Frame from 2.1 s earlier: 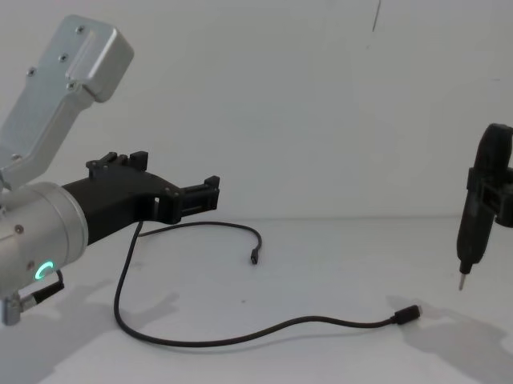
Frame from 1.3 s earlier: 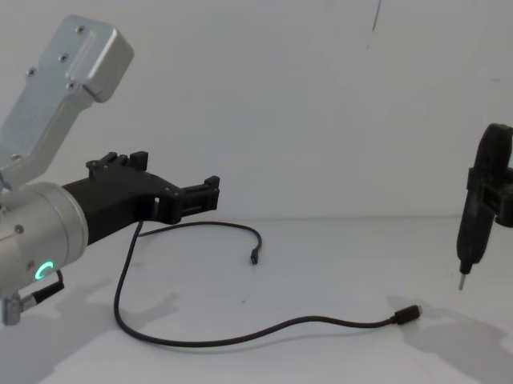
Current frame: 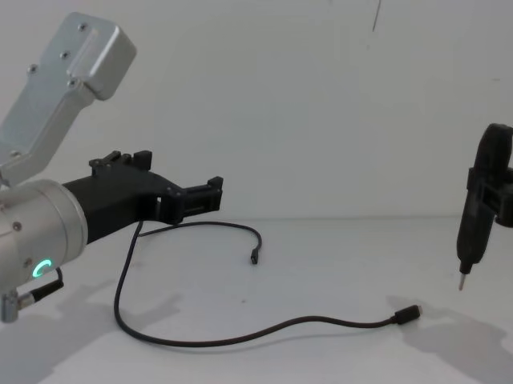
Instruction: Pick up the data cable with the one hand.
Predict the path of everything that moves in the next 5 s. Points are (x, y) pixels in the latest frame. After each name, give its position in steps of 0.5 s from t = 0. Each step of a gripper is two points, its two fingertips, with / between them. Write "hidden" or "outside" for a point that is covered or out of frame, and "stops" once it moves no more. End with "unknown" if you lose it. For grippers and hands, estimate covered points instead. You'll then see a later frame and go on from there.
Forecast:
black data cable: (234, 298) (234, 298) (234, 298) (234, 298) (234, 298) (234, 298) (234, 298) (234, 298) (233, 296) (228, 287) (223, 277)
black voltage tester pen: (483, 198) (483, 198) (483, 198) (483, 198) (483, 198) (483, 198) (483, 198) (483, 198) (483, 198) (492, 178) (501, 158)
left gripper: (145, 157)/(216, 183) (163, 176)/(227, 210) (182, 195)/(240, 232) (201, 214)/(252, 253) (234, 239)/(284, 285) (258, 258)/(312, 306) (265, 278)/(321, 324) (272, 287)/(325, 332) (285, 298)/(317, 322) (282, 286)/(302, 302) (280, 273)/(287, 282)
right gripper: (471, 180)/(491, 175) (471, 180)/(491, 175) (471, 180)/(491, 175) (471, 180)/(491, 175) (471, 180)/(491, 175) (471, 180)/(491, 175) (471, 180)/(491, 175) (471, 180)/(491, 175) (471, 180)/(491, 175) (484, 155)/(501, 152) (497, 131)/(510, 129)

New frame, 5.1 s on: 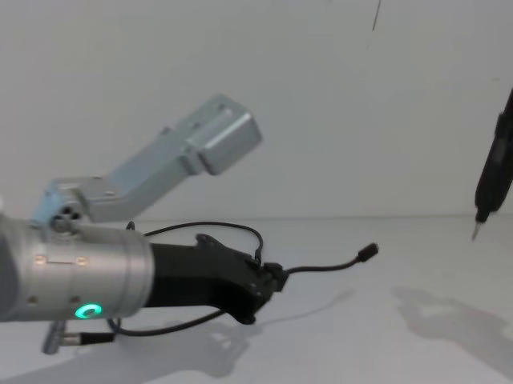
black data cable: (222, 275) (209, 265) (199, 259) stops
black voltage tester pen: (503, 154) (504, 115) (495, 89) (462, 96) (436, 110) (428, 119) (423, 126) (418, 134) (417, 132) (412, 131) (407, 133)
left gripper: (279, 270)/(285, 278) (250, 256)/(255, 264) (227, 248)/(231, 256) (223, 246)/(227, 255) stops
right gripper: (499, 126)/(511, 125) outside outside (466, 67)/(481, 71) (438, 83)/(453, 87) (429, 93)/(444, 96) (425, 101)/(440, 103) (420, 109)/(435, 110) (418, 107)/(434, 109) (414, 106)/(429, 108) (408, 108)/(423, 109)

